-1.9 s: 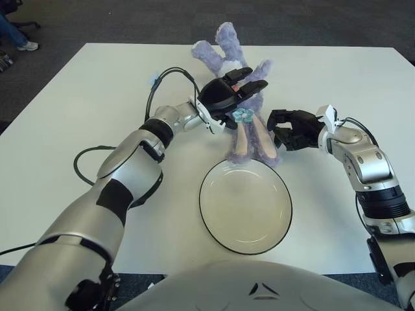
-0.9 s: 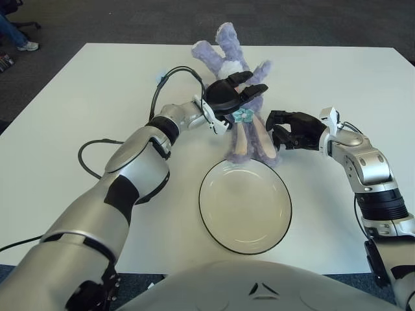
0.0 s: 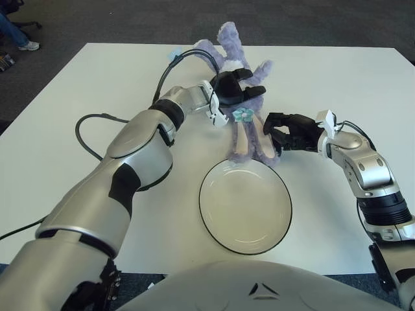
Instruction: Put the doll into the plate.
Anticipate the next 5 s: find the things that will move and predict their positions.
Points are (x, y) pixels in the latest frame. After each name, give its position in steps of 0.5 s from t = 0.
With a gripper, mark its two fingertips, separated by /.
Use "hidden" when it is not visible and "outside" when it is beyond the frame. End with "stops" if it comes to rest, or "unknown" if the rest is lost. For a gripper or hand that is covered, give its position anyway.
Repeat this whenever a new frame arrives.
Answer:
purple plush rabbit doll: (241, 94) (242, 94) (242, 94) (242, 95) (242, 96) (241, 97) (239, 98) (237, 99) (234, 98) (228, 95) (223, 91)
left gripper: (233, 118)/(265, 90) (234, 116)/(265, 87) (236, 117)/(264, 90) (239, 117)/(263, 96) (241, 118)/(263, 101) (242, 119)/(263, 103) (241, 120)/(263, 104) (240, 121)/(262, 104) (238, 117)/(258, 99) (234, 112)/(252, 91) (229, 105)/(245, 82)
right gripper: (270, 130)/(265, 133) (267, 139)/(259, 136) (267, 140)/(260, 138) (269, 139)/(262, 139) (270, 139)/(264, 141) stops

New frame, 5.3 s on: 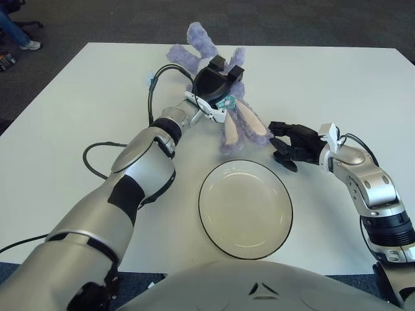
purple plush rabbit doll: (222, 87) (222, 82) (226, 77) (230, 71) (229, 70) (228, 86) (227, 106) (220, 128) (211, 145) (205, 148) (203, 150)
left gripper: (227, 100)/(242, 76) (227, 95)/(241, 71) (227, 89)/(243, 64) (226, 83)/(246, 58) (223, 84)/(245, 60) (216, 99)/(240, 78) (208, 119)/(235, 100) (199, 149)/(228, 124) (193, 170)/(220, 137) (186, 172)/(211, 144) (183, 173)/(209, 150)
right gripper: (270, 139)/(266, 143) (270, 139)/(265, 143) (268, 140)/(264, 143) (268, 140)/(264, 142) (270, 138)/(265, 141) (271, 137)/(266, 140) (272, 135)/(267, 139) (272, 135)/(267, 139) (276, 134)/(269, 136) (277, 132)/(271, 133) (277, 131)/(271, 132)

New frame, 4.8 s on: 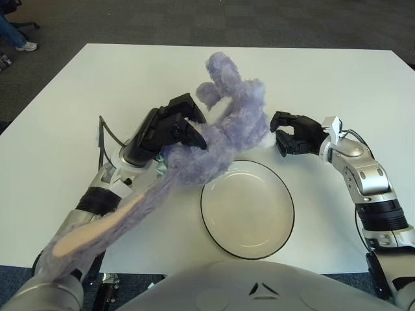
purple plush rabbit doll: (202, 149) (206, 152) (222, 159) (228, 163) (231, 165) (231, 161) (231, 157) (229, 156) (228, 156) (227, 154) (227, 152)
left gripper: (182, 172)/(206, 148) (184, 175)/(210, 155) (195, 182)/(224, 167) (197, 181)/(230, 168) (196, 178)/(232, 166) (196, 177)/(235, 159) (195, 176)/(237, 151) (194, 179)/(242, 147) (194, 179)/(247, 140) (193, 175)/(248, 137) (190, 170)/(249, 135)
right gripper: (278, 131)/(272, 132) (277, 131)/(272, 132) (278, 131)/(272, 132) (277, 129)/(271, 130) (276, 126)/(270, 127) (276, 125)/(270, 126) (276, 124)/(270, 125) (276, 123)/(270, 124) (278, 123)/(272, 122) stops

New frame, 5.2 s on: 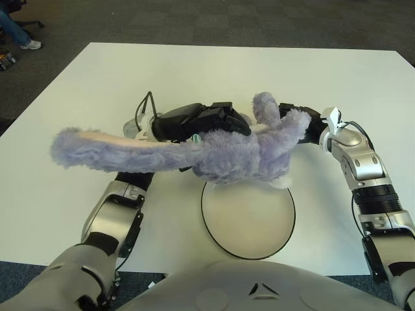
purple plush rabbit doll: (227, 152) (229, 154) (184, 139) (181, 131) (178, 126) (183, 127) (187, 128) (196, 128) (227, 125) (236, 121) (238, 119)
white plate with dark rim: (248, 210) (248, 210) (248, 210) (248, 210) (249, 211) (250, 213) (251, 215) (255, 218) (272, 223) (276, 223) (276, 222)
left gripper: (189, 168)/(250, 134) (190, 165)/(255, 141) (152, 157)/(202, 123) (154, 144)/(198, 116) (156, 134)/(194, 110) (160, 132)/(187, 109) (164, 130)/(180, 108) (174, 131)/(188, 105) (213, 138)/(250, 94) (221, 135)/(260, 88) (221, 130)/(257, 85)

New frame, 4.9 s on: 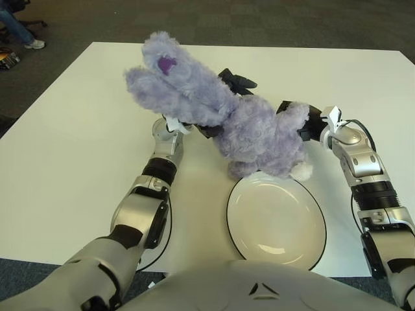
purple plush rabbit doll: (239, 119) (238, 119) (237, 119) (236, 120) (235, 119) (237, 119) (240, 118) (241, 118) (242, 119) (245, 118) (247, 116)
left gripper: (222, 130)/(257, 86) (220, 131)/(258, 83) (219, 131)/(257, 80) (219, 131)/(253, 79) (219, 130)/(252, 78) (221, 128)/(254, 78) (223, 126)/(255, 78) (225, 125)/(256, 78) (227, 127)/(255, 77) (230, 125)/(256, 75) (232, 122)/(256, 71)
right gripper: (283, 119)/(277, 119) (283, 119)/(277, 119) (285, 120)/(279, 119) (303, 123)/(296, 113) (342, 103)/(325, 86) (336, 108)/(324, 79) (330, 112)/(323, 73) (322, 119)/(318, 69) (302, 135)/(299, 77) (293, 139)/(288, 79) (288, 139)/(281, 78)

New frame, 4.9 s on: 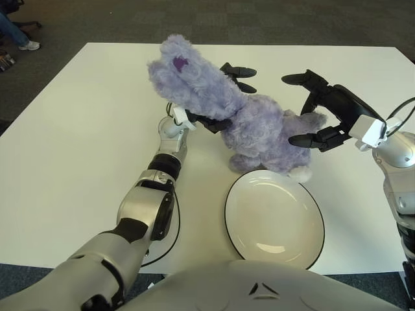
purple plush rabbit doll: (247, 117) (249, 115) (249, 115) (249, 115) (250, 115) (250, 116) (251, 117) (252, 117) (252, 116) (255, 114) (259, 111)
left gripper: (231, 122)/(256, 72) (234, 122)/(257, 69) (234, 120)/(257, 69) (235, 120)/(258, 71) (236, 121)/(260, 74) (237, 120)/(261, 76) (238, 120)/(261, 76) (239, 119)/(262, 75) (240, 119)/(262, 75) (241, 118)/(262, 73) (241, 115)/(262, 71)
right gripper: (289, 140)/(281, 79) (285, 135)/(278, 76) (279, 135)/(276, 76) (272, 141)/(265, 88) (270, 144)/(259, 94) (268, 147)/(260, 100) (269, 152)/(264, 107) (271, 155)/(267, 113) (270, 151)/(269, 114) (274, 147)/(274, 115) (276, 146)/(278, 115)

